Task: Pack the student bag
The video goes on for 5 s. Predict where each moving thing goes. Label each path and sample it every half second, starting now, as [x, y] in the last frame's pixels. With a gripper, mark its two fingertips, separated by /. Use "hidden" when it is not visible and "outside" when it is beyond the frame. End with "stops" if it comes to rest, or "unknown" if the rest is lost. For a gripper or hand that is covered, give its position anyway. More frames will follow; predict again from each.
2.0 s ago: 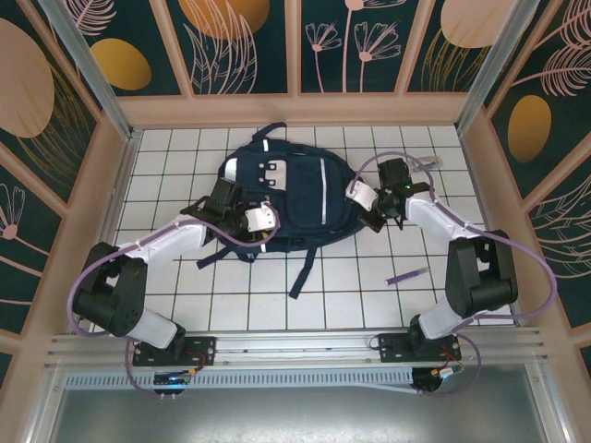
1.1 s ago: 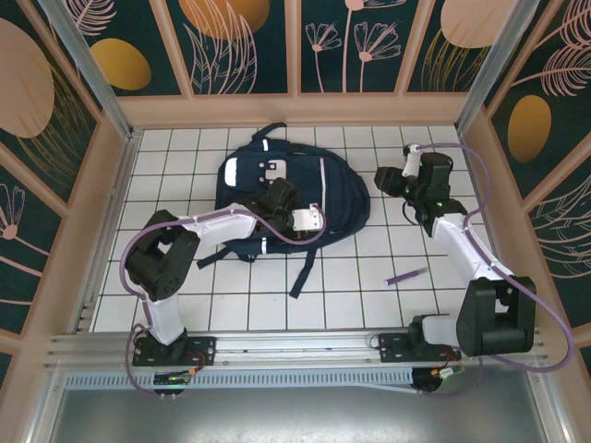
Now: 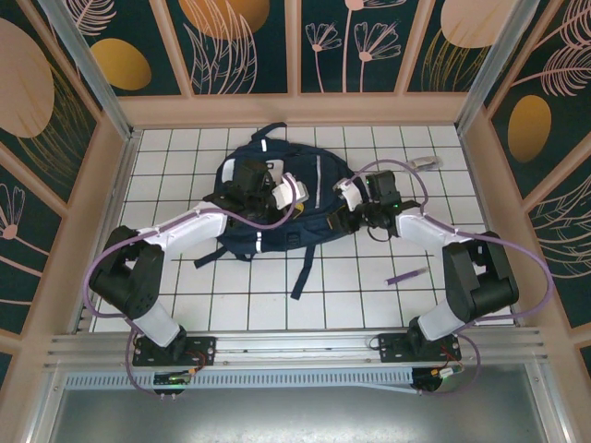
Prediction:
navy blue backpack: [287, 196] [289, 196] [284, 196] [276, 196] [266, 199] [267, 199] [271, 200] [276, 201] [275, 202] [264, 205] [252, 209]
left gripper: [303, 210]/[301, 205] [305, 221]/[302, 205] [310, 217]/[309, 212] [292, 226]/[291, 221] [276, 228]/[276, 223] [276, 227]/[276, 223] [278, 228]/[278, 223] [271, 229]/[270, 223] [263, 228]/[261, 222] [270, 230]/[268, 224] [277, 231]/[275, 226]
right gripper: [328, 222]/[328, 217] [334, 213]/[334, 209] [326, 216]/[326, 211] [352, 212]/[352, 206] [340, 212]/[340, 206] [325, 222]/[325, 216] [331, 213]/[331, 208] [337, 207]/[337, 203] [332, 212]/[332, 207] [315, 217]/[316, 212] [298, 222]/[299, 218]

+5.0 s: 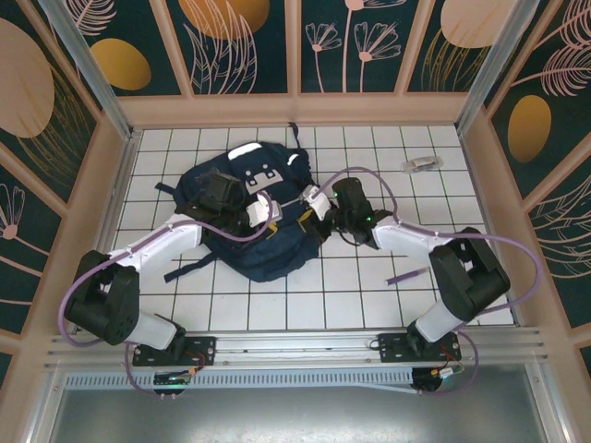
navy blue backpack: [252, 209] [255, 202] [260, 198] [265, 194] [266, 193] [271, 193] [286, 192] [287, 192] [287, 192] [287, 193] [288, 200]
left gripper: [277, 231]/[275, 226] [262, 224]/[261, 219] [259, 224]/[258, 220] [259, 227]/[258, 222] [259, 231]/[258, 227] [255, 240]/[256, 234] [264, 231]/[263, 221] [284, 212]/[279, 196] [289, 220]/[285, 204] [291, 227]/[289, 211] [283, 227]/[281, 216]
right gripper: [298, 222]/[299, 218] [309, 210]/[310, 205] [305, 212]/[307, 207] [298, 216]/[300, 212] [306, 206]/[307, 201] [330, 193]/[331, 188] [367, 180]/[369, 171] [375, 168]/[379, 156] [365, 174]/[367, 161] [354, 183]/[355, 169] [341, 203]/[344, 185]

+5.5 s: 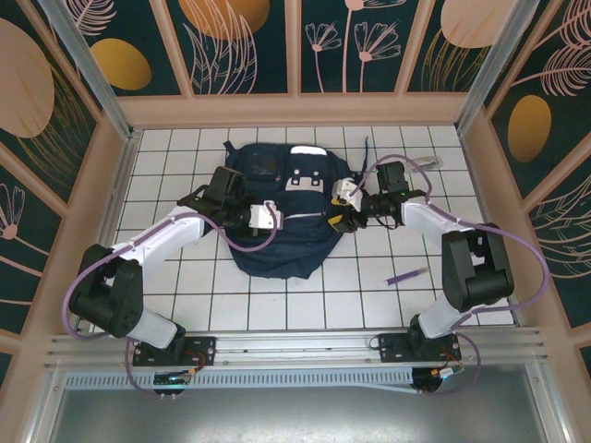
navy blue backpack: [288, 207] [289, 208] [289, 206] [291, 205] [293, 208] [293, 208] [298, 203] [303, 199] stops
left gripper: [274, 226]/[274, 221] [273, 226]/[273, 221] [275, 222]/[275, 218] [279, 223]/[278, 218] [281, 224]/[280, 220] [282, 223]/[281, 218] [287, 217]/[285, 212] [293, 213]/[291, 208] stops
right gripper: [329, 222]/[332, 200] [326, 219]/[328, 211] [319, 227]/[321, 221] [321, 231]/[322, 215] [343, 213]/[346, 196] [331, 219]/[333, 214] [323, 230]/[325, 225] [304, 237]/[308, 230] [333, 210]/[340, 200] [324, 213]/[325, 209] [312, 217]/[314, 213]

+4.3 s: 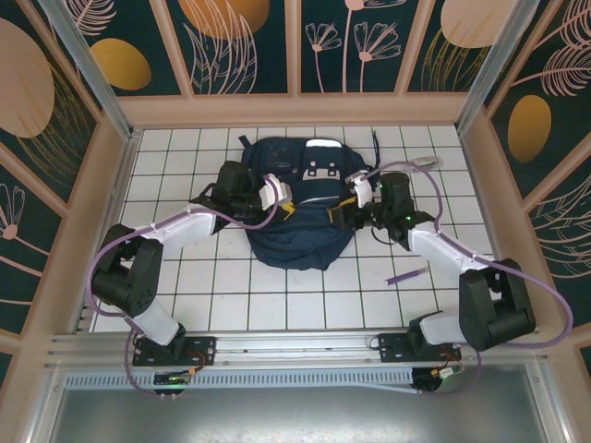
right gripper: [328, 212]/[329, 208] [319, 215]/[319, 211] [303, 220]/[305, 216] [304, 219]/[305, 214] [308, 215]/[310, 211] [314, 213]/[315, 208] [324, 217]/[324, 207] [334, 221]/[333, 207] [341, 224]/[340, 206] [338, 224]/[337, 201] [335, 224]/[334, 197]

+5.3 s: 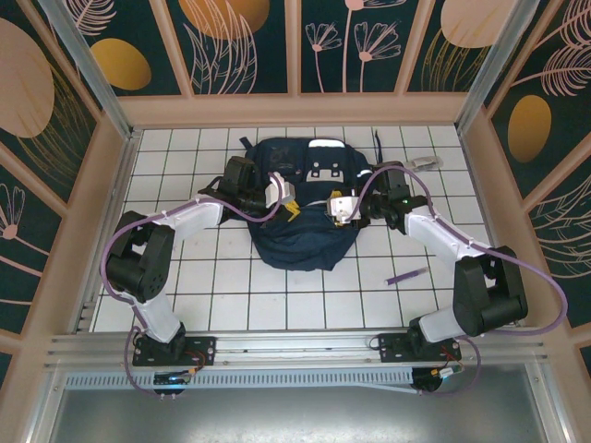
left gripper: [299, 213]/[297, 209] [300, 214]/[298, 209] [300, 214]/[298, 209] [299, 214]/[297, 204] [300, 213]/[297, 198] [303, 212]/[303, 204] [303, 211]/[304, 205] [303, 216]/[305, 210] [296, 217]/[298, 212] [280, 221]/[281, 216] [268, 225]/[269, 220]
right gripper: [333, 223]/[332, 194] [323, 222]/[323, 208] [324, 220]/[324, 214] [332, 213]/[333, 208] [325, 207]/[327, 202] [319, 208]/[321, 203] [318, 208]/[319, 203] [318, 209]/[319, 205] [317, 209]/[319, 204] [314, 211]/[316, 200] [308, 216]/[310, 199]

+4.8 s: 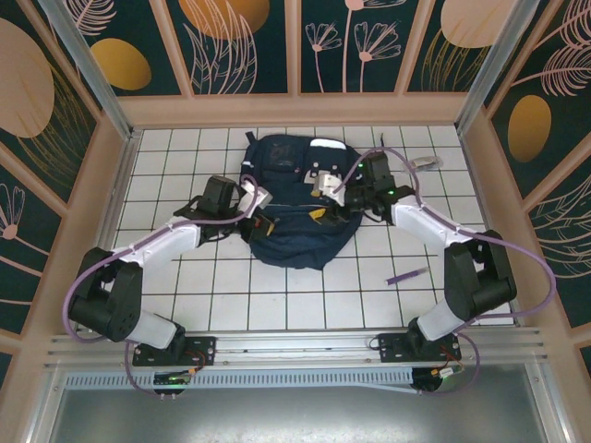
navy blue backpack: [303, 198] [309, 202] [316, 207] [316, 207] [317, 208] [330, 205] [330, 205] [331, 202] [332, 199] stops
purple pen: [407, 275] [407, 275] [407, 275] [407, 275] [407, 275] [407, 275] [407, 275] [407, 275] [407, 275] [407, 275] [400, 262]
left gripper: [272, 229]/[274, 224] [261, 218]/[261, 214] [253, 214]/[252, 208] [267, 215]/[266, 210] [282, 217]/[281, 211] [277, 202]/[274, 193] [297, 218]/[293, 182] [298, 213]/[295, 187] [299, 208]/[297, 193] [300, 203]/[299, 198] [302, 199]/[301, 194]
right gripper: [309, 215]/[312, 194] [305, 217]/[307, 208] [309, 215]/[310, 210] [310, 215]/[311, 209] [310, 214]/[312, 209] [311, 210]/[313, 205] [329, 180]/[331, 172] [356, 214]/[353, 197] [382, 249]/[375, 222] [409, 283]/[396, 246] [404, 267]/[398, 249]

